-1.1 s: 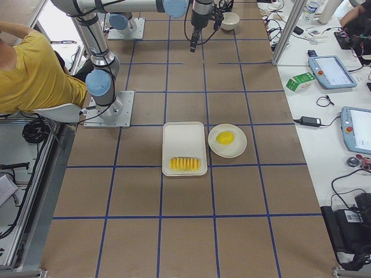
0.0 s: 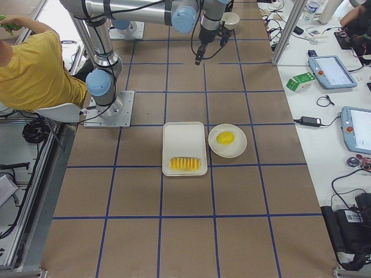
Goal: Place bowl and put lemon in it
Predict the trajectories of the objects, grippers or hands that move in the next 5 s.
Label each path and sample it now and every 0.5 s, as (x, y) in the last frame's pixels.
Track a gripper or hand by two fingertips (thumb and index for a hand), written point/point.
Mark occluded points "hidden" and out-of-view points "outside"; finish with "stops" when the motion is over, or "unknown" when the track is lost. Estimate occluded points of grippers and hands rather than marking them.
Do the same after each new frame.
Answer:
yellow lemon: (225, 138) (225, 138) (225, 138) (225, 135) (225, 126) (224, 116) (224, 105) (222, 87) (220, 72) (218, 61) (215, 53)
white bowl: (229, 21) (229, 21) (229, 21) (229, 21) (228, 20) (227, 20) (227, 19) hidden (206, 56) stops
left gripper: (197, 65)/(199, 59) (208, 94)/(209, 87) (219, 123)/(219, 115) (227, 142)/(226, 132) (226, 133)/(226, 123) (225, 124)/(225, 114) (224, 112)/(224, 103) (221, 94)/(223, 86) (219, 80)/(220, 71) (218, 68)/(219, 60) (214, 60)/(216, 52)
right gripper: outside outside outside (228, 20)/(228, 15) (227, 19)/(227, 14) (227, 17)/(227, 13) (224, 20)/(224, 17) (217, 35)/(217, 32) (208, 50)/(208, 47) (207, 40)/(207, 36) outside
person's hand: (5, 25)/(1, 22) (17, 19)/(12, 16) (29, 12)/(23, 9) (38, 7)/(31, 5) outside outside outside (5, 26)/(0, 24) (6, 26)/(0, 23) outside outside

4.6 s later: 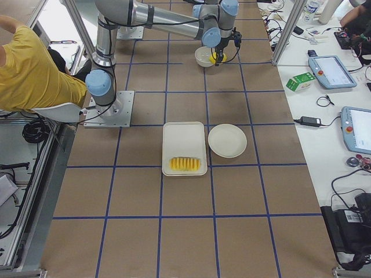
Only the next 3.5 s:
yellow lemon: (218, 58) (214, 50) (210, 50) (207, 53) (205, 56) stops
left gripper: (217, 65)/(219, 57) (213, 58)/(215, 50) (208, 57)/(210, 49) (206, 59)/(207, 51) (205, 61)/(206, 54) (207, 59)/(207, 52) (208, 57)/(209, 50) (201, 53)/(202, 47)
person's hand: outside outside outside outside outside outside (45, 53)/(50, 52) (38, 42)/(38, 38)

